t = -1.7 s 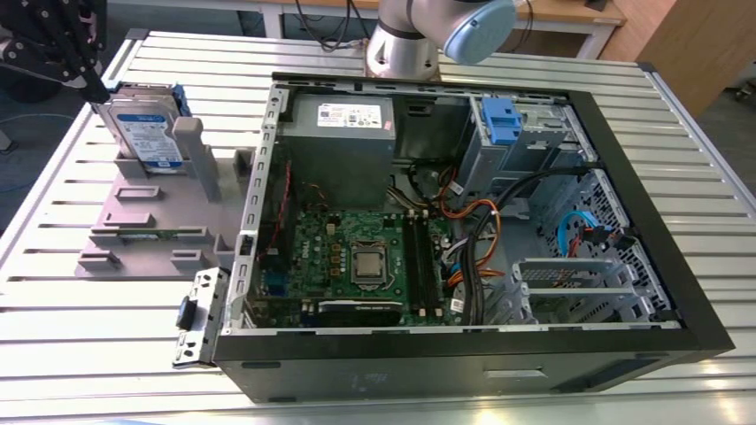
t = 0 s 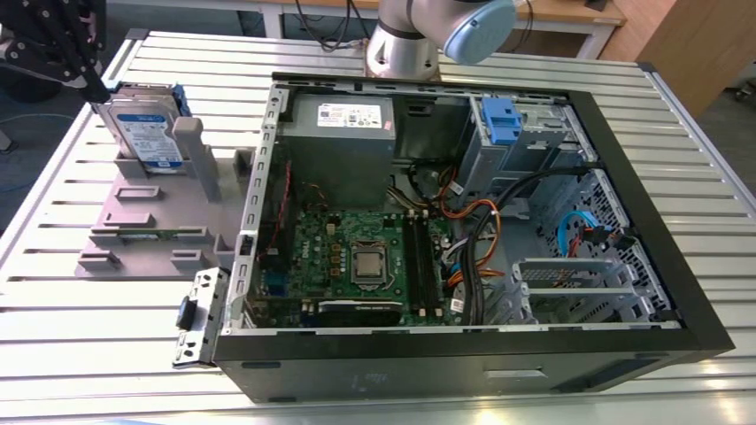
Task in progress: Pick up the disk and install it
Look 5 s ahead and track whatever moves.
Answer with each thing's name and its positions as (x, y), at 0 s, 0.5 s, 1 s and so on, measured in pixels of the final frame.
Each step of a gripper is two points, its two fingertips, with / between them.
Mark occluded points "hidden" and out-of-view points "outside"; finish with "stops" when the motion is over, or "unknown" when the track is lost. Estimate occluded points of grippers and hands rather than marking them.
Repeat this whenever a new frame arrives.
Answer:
gripper: (104, 104)/(103, 105) (104, 104)/(103, 105) (104, 104)/(103, 104) (103, 104)/(102, 104) (100, 103)/(100, 103) (100, 102)/(100, 103) (100, 102)/(100, 102) (100, 102)/(99, 102) (100, 102)/(99, 103) (105, 97)/(94, 108) (109, 89)/(87, 114)

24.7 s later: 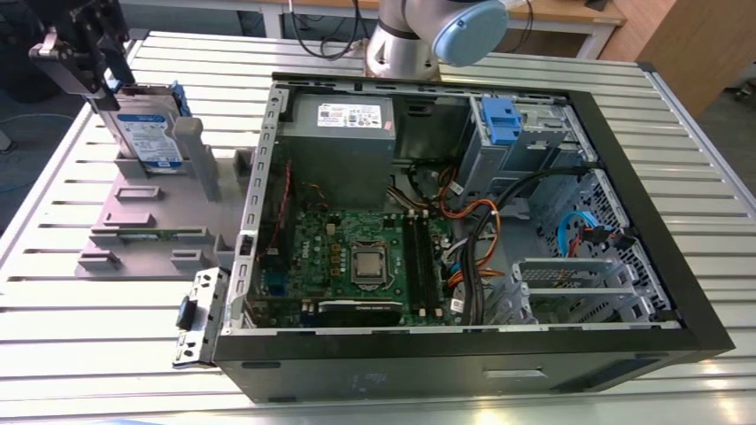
gripper: (130, 88)/(115, 113) (130, 89)/(116, 114) (130, 90)/(116, 115) (133, 94)/(119, 119) (134, 96)/(120, 121) (134, 97)/(120, 122) (135, 98)/(121, 123) stops

